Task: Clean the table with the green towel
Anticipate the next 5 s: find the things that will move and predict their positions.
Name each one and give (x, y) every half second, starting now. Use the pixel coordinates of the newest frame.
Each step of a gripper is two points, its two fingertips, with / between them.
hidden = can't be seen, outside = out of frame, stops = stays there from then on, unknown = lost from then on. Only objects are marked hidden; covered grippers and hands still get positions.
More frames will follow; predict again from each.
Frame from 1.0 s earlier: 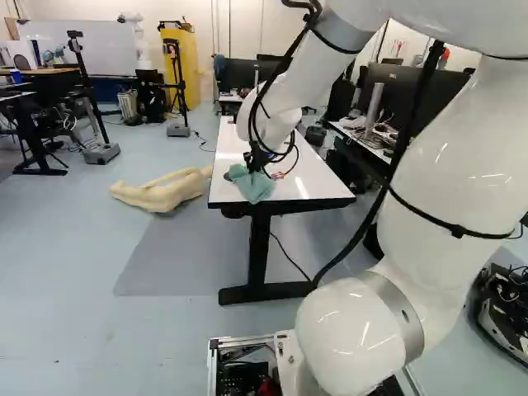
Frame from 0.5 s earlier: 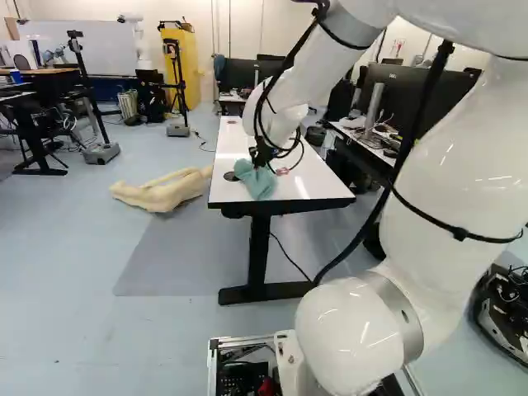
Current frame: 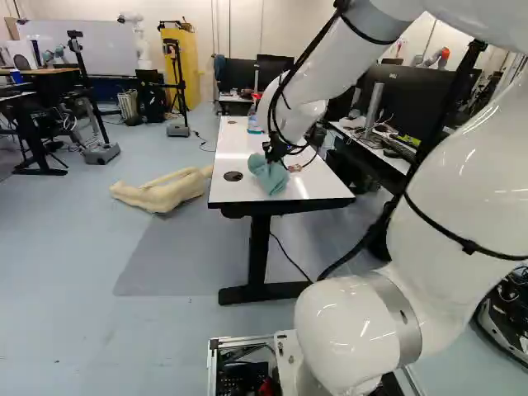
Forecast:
robot's right gripper: (268, 162)/(269, 162) (275, 163)/(276, 163) (270, 163)/(272, 163) (260, 163)/(282, 162) (256, 163)/(288, 161) (257, 167)/(291, 166) (262, 171)/(297, 170) (262, 171)/(297, 170) (263, 173)/(297, 171) (264, 175)/(298, 174) (266, 177)/(301, 176)

